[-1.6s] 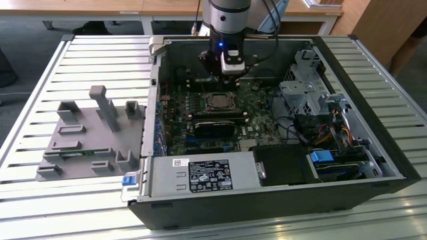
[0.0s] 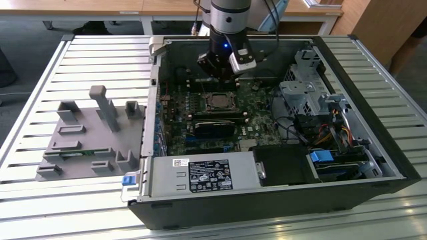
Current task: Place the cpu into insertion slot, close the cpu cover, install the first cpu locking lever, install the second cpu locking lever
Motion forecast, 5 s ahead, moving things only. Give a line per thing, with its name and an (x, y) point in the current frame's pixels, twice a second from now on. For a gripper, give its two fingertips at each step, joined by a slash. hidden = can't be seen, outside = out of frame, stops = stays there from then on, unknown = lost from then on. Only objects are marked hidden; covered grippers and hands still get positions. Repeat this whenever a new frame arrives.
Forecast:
gripper: (224, 99)/(223, 99) (223, 99)/(223, 99) (223, 99)/(223, 99) (222, 99)/(222, 99) (215, 99)/(215, 99) (212, 99)/(212, 99) (211, 97)/(211, 97) (207, 98)/(207, 98) (203, 97)/(203, 97) (201, 97)/(201, 97) (199, 97)/(199, 97)

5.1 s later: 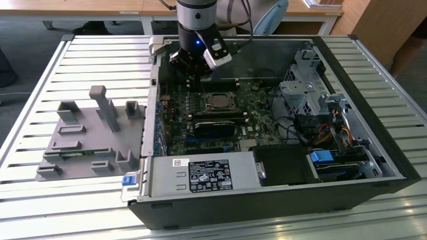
gripper: (199, 97)/(199, 97) (198, 96)/(198, 96) (197, 95)/(197, 95) (197, 94)/(197, 94) (197, 93)/(196, 93) (197, 92)/(196, 92) (198, 91)/(198, 91) (200, 91)/(200, 91) (201, 91)/(201, 91) (205, 91)/(205, 91) (212, 90)/(212, 90)

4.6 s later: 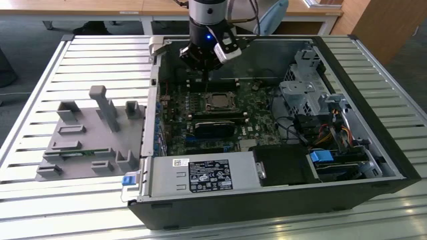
first metal cpu locking lever: (207, 85) (210, 86) (212, 87) (215, 88) stops
gripper: (206, 91)/(206, 91) (213, 90)/(212, 90) (213, 89)/(213, 89) (214, 89)/(213, 89) (215, 90)/(215, 90) (217, 91)/(217, 91) (218, 92)/(217, 92) stops

